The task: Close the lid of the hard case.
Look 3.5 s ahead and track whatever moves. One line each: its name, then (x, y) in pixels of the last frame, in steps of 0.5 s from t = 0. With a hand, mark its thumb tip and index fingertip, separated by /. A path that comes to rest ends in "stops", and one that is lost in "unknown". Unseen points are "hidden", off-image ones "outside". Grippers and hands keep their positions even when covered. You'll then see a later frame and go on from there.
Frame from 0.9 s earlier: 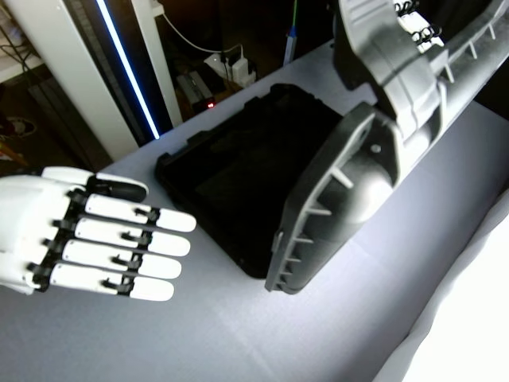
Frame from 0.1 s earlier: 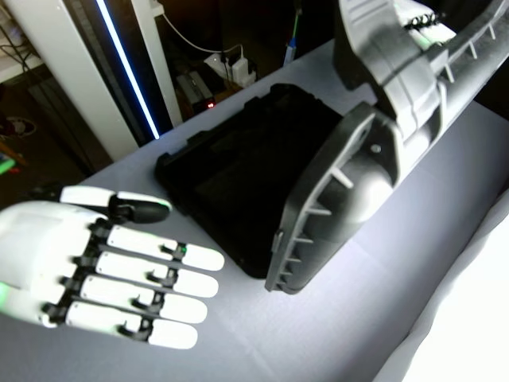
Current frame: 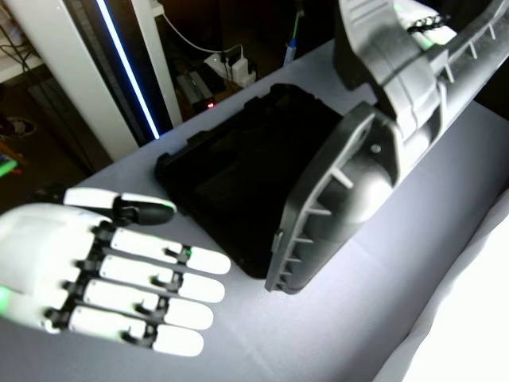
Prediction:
black hard case lid: (383, 151) (383, 151) (383, 151) (344, 142) (304, 133) (277, 129) (272, 143) (274, 162)
left robot hand: (175, 211)/(229, 264) (198, 238)/(261, 321) (239, 232)/(328, 311) (220, 211)/(311, 273) (201, 189)/(293, 234) (178, 176)/(266, 211) (172, 178)/(243, 208) (157, 182)/(216, 214)
right robot hand: (387, 75)/(444, 92) (406, 88)/(476, 92) (422, 92)/(490, 103) (396, 79)/(465, 99) (370, 65)/(440, 94) (347, 54)/(417, 86) (332, 50)/(389, 76) (329, 56)/(396, 58)

